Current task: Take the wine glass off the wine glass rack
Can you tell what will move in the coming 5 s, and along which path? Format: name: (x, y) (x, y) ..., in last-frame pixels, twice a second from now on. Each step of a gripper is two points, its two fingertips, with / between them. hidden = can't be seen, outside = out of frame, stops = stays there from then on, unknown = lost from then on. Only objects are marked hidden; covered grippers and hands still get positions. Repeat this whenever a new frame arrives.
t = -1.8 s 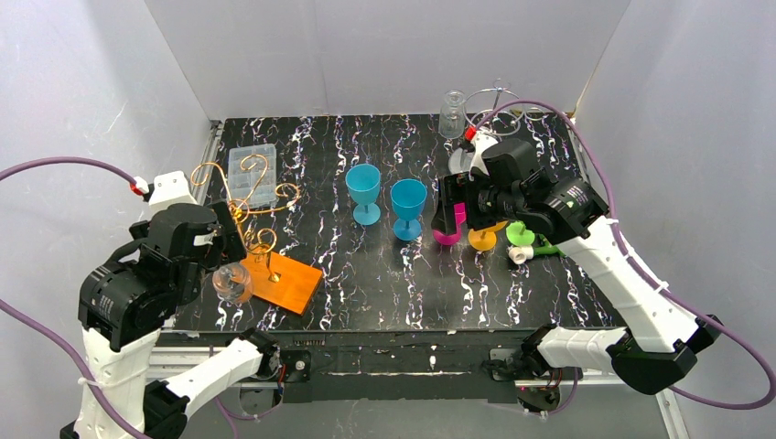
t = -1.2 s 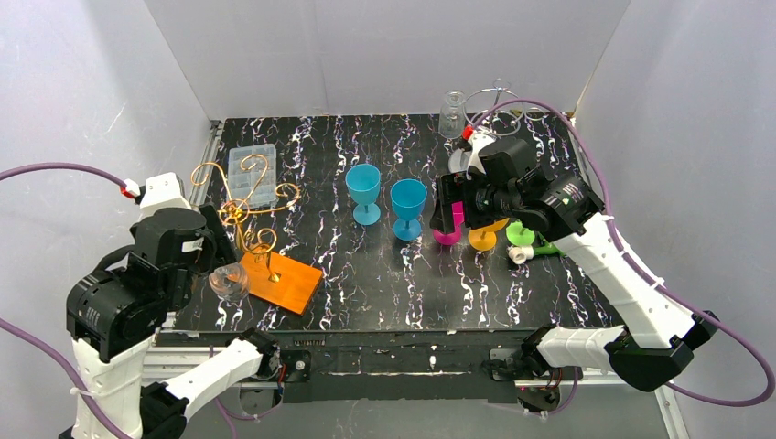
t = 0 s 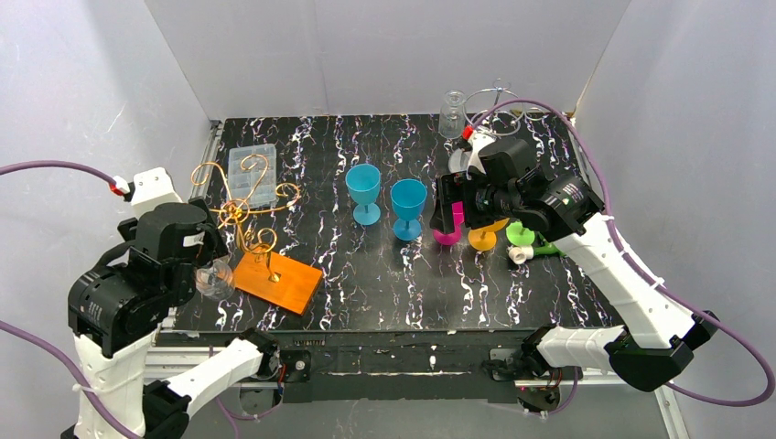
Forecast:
clear wine glass: (212, 274) (214, 268) (222, 267) (230, 267) (235, 266) (239, 266) (244, 266) (246, 266) (248, 267) stops
robot's left gripper: (177, 239)/(211, 228) (181, 232)/(215, 222) (198, 229)/(232, 224) (209, 231)/(242, 227) (212, 229)/(245, 226) (215, 230)/(248, 226) (218, 231)/(251, 227) (219, 233)/(251, 229) stops
robot's right gripper: (430, 223)/(466, 215) (430, 223)/(466, 215) (430, 223)/(465, 214) (426, 223)/(461, 214) (372, 250)/(399, 236) (328, 269)/(351, 259) (304, 283)/(322, 270) (292, 285)/(305, 286) (293, 269)/(298, 285) (283, 262)/(280, 283) (282, 256)/(276, 279)

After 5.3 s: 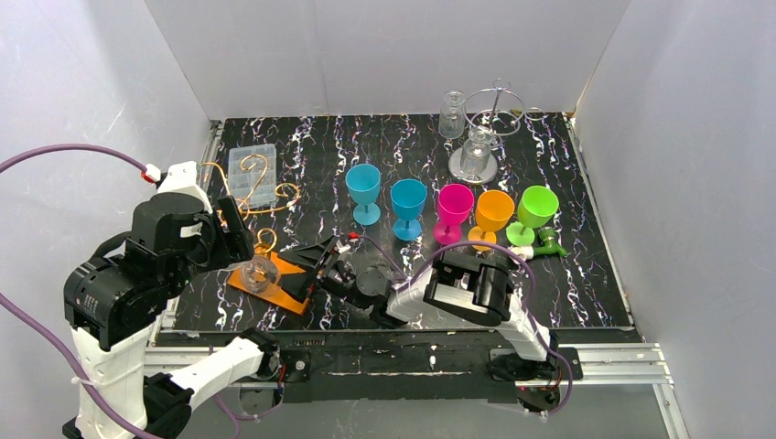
clear wine glass: (253, 269) (255, 269) (256, 270) (256, 270) (258, 271) (259, 274) (261, 275) (262, 273) (262, 270) (265, 267) (268, 263)
robot's right gripper: (281, 254)/(273, 277) (278, 257)/(269, 281) (276, 255)/(267, 279) (276, 252)/(266, 275) (276, 253)/(267, 275) (280, 257)/(274, 278) (282, 257)/(277, 277) (281, 256)/(277, 274) (281, 256)/(278, 272) (285, 256)/(282, 270) (289, 253)/(285, 263)

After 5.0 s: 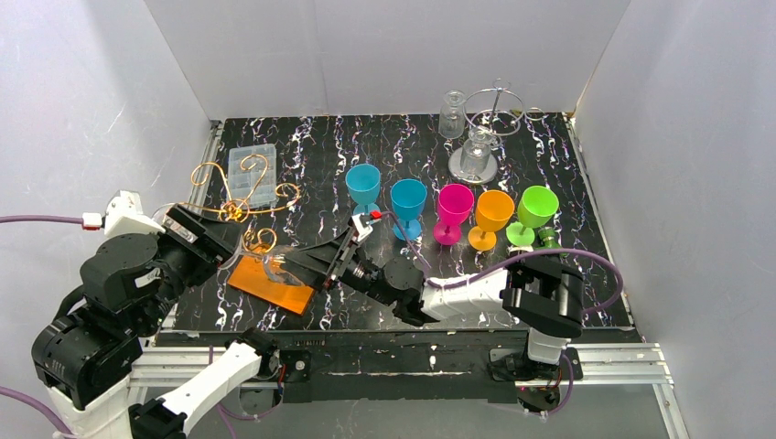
clear wine glass: (268, 263) (275, 255) (282, 248) (289, 245) (297, 248) (303, 253) (309, 257) (323, 259) (336, 260) (351, 261) (361, 256)
robot's left gripper: (224, 240)/(244, 224) (227, 235)/(243, 218) (226, 227)/(239, 208) (229, 213)/(237, 193) (242, 230)/(253, 216) (255, 237)/(265, 227) (261, 238)/(271, 231) (274, 241)/(292, 231) (281, 242)/(303, 231) (287, 238)/(311, 229) (296, 232)/(321, 225)
robot's right gripper: (288, 254)/(284, 266) (294, 253)/(291, 260) (304, 249)/(297, 253) (324, 255)/(309, 254) (327, 256)/(317, 254) (329, 259)/(324, 258) (335, 258)/(335, 258) (348, 260)/(348, 260) (355, 262)/(355, 262) (376, 259)/(377, 259) (379, 259)/(380, 258)

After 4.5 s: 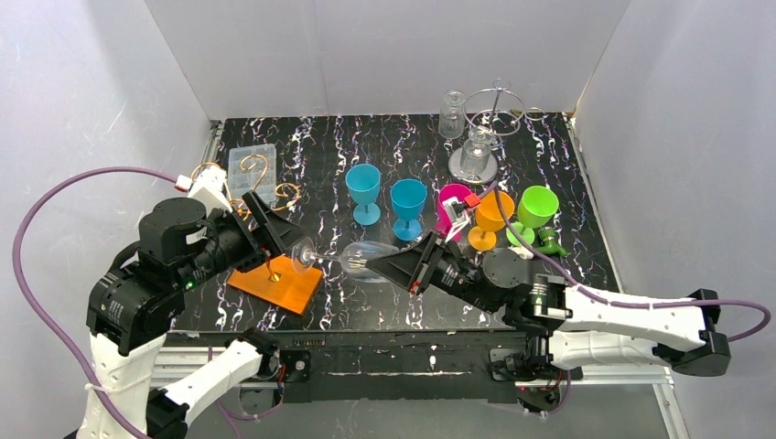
clear wine glass: (350, 261) (360, 256) (370, 251) (377, 243) stops
robot's left gripper: (284, 240)/(308, 230) (293, 234)/(318, 226) (300, 219)/(325, 215) (273, 199)/(303, 199) (235, 199)/(273, 197) (223, 209)/(263, 204) (175, 224)/(222, 209) (156, 212)/(208, 191) (142, 231)/(189, 204) (147, 230)/(188, 199) (151, 239)/(189, 207)
robot's right gripper: (369, 262)/(369, 261) (381, 259)/(382, 259) (372, 253)/(374, 253) (366, 239)/(368, 238) (365, 242)/(368, 241) (355, 237)/(372, 230) (358, 229)/(387, 216) (367, 228)/(402, 210) (368, 242)/(399, 221) (370, 252)/(398, 229) (369, 254)/(397, 231)

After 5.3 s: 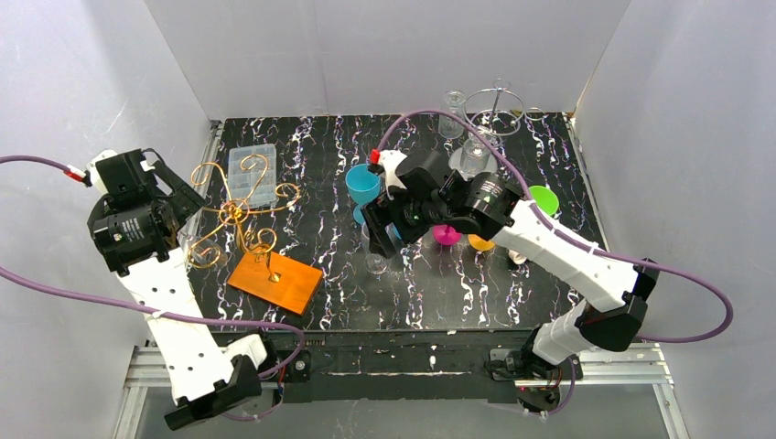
clear wine glass: (196, 241) (196, 241) (196, 241) (196, 241) (196, 241) (194, 242) (194, 245) (194, 246) (192, 241) (193, 233) (206, 227)
robot's left gripper: (149, 236)/(186, 203) (147, 226)/(185, 195) (146, 223)/(183, 192) (149, 232)/(186, 200) (150, 230)/(185, 200) (149, 230)/(182, 203) (149, 238)/(185, 208) (150, 234)/(184, 206) (147, 223)/(175, 201) (150, 212)/(178, 191) (159, 206)/(187, 186)

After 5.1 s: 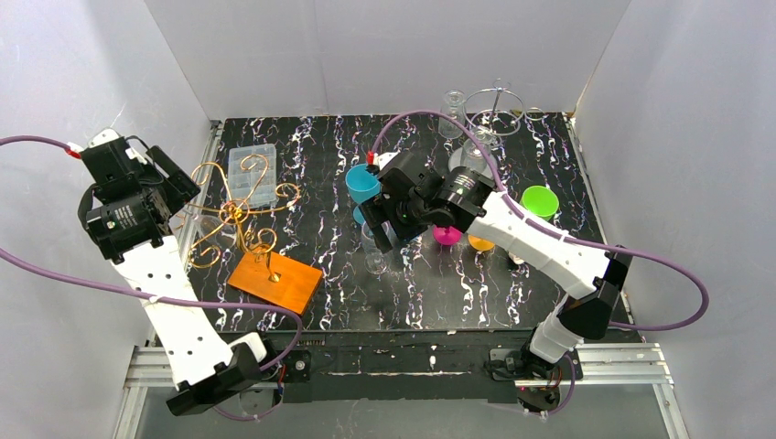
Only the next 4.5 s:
clear wine glass: (209, 226) (197, 233) (185, 241) (172, 249) (147, 191) (161, 165) (197, 153) (208, 153) (231, 151) (255, 148)
robot's left gripper: (158, 206)/(186, 186) (163, 210)/(191, 190) (162, 229)/(190, 208) (149, 247)/(178, 225) (118, 229)/(149, 206) (100, 174)/(131, 155) (135, 128)/(165, 114) (171, 121)/(202, 111) (179, 119)/(211, 109) (225, 113)/(257, 107)
robot's right gripper: (378, 244)/(411, 225) (381, 247)/(415, 228) (387, 251)/(421, 231) (388, 253)/(422, 233) (381, 241)/(415, 221) (367, 225)/(402, 205) (359, 195)/(395, 178) (356, 192)/(391, 177) (359, 194)/(394, 181) (362, 197)/(397, 184)

